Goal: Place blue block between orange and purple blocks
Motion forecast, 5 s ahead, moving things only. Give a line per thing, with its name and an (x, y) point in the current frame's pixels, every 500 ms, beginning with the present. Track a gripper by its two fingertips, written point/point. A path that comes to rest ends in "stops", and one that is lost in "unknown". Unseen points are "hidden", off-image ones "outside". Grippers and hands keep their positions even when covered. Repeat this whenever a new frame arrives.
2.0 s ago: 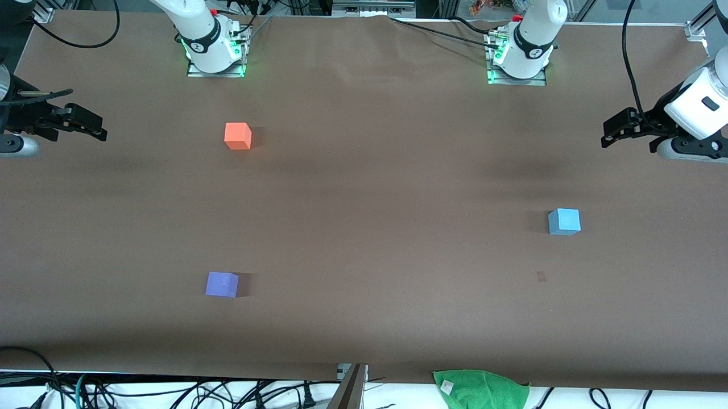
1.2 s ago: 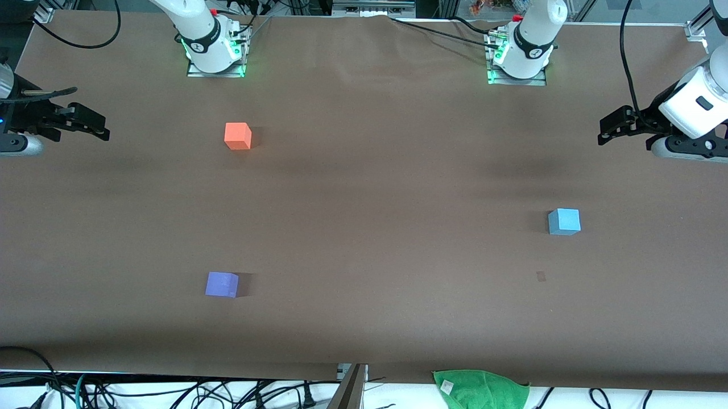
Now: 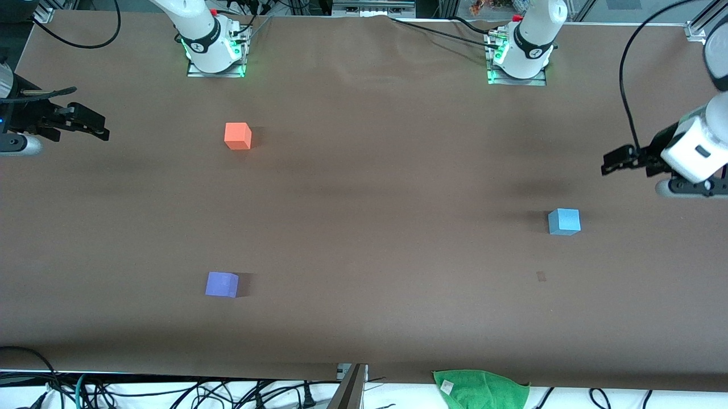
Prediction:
robot's left gripper: (604, 169)/(646, 170) (594, 199)/(631, 199) (575, 197)/(608, 202) (562, 212)/(593, 218) (557, 214)/(587, 220) (550, 219)/(578, 224) (554, 221)/(572, 224) (558, 219)/(577, 222) (481, 214)/(502, 216) (396, 202)/(415, 203) (363, 200)/(381, 202)

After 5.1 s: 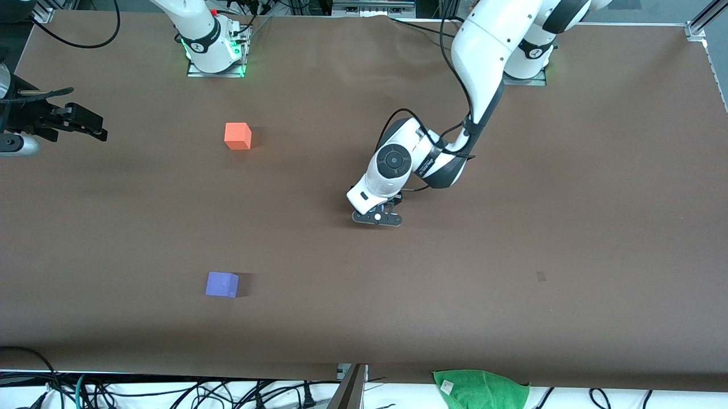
blue block: hidden hidden hidden (370, 202) (370, 202) (370, 202) (370, 202) (370, 202) (370, 202) (370, 202) (357, 209)
robot's left gripper: (362, 200)/(379, 202) (355, 200)/(384, 203) (375, 169)/(409, 172) (443, 146)/(484, 146) (532, 153)/(578, 155) (576, 157)/(623, 157) (609, 146)/(654, 143) (594, 141)/(638, 144) (591, 141)/(635, 144) (588, 145)/(632, 148) (590, 148)/(635, 150)
robot's right gripper: (59, 137)/(103, 137) (58, 137)/(103, 137) (60, 139)/(105, 139) (100, 163)/(140, 162) (150, 170)/(187, 169) (278, 198)/(311, 205) (337, 213)/(367, 221) (353, 206)/(383, 214) (359, 199)/(387, 206) (360, 202)/(383, 208) (350, 211)/(368, 215)

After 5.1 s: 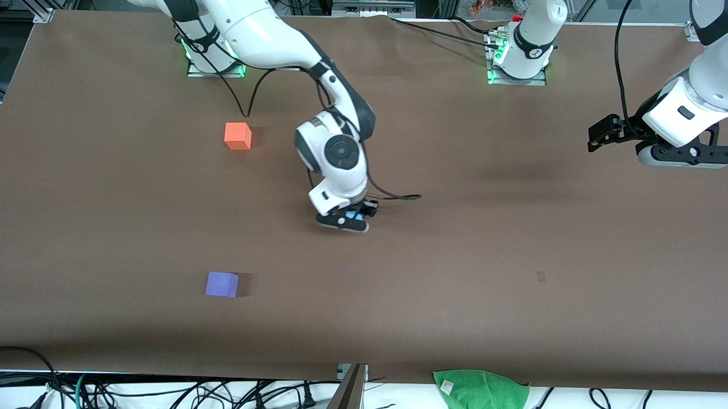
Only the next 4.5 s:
blue block: (354, 210) (292, 228) (242, 221) (235, 217) (231, 214) stops
robot's right gripper: (342, 214)/(360, 217) (284, 227)/(304, 228) (230, 222)/(249, 223) (226, 214)/(244, 216) (221, 215)/(239, 216) (212, 215)/(242, 217) (194, 206)/(228, 207) (132, 164)/(173, 165) (93, 128)/(137, 125) (92, 136)/(137, 133)

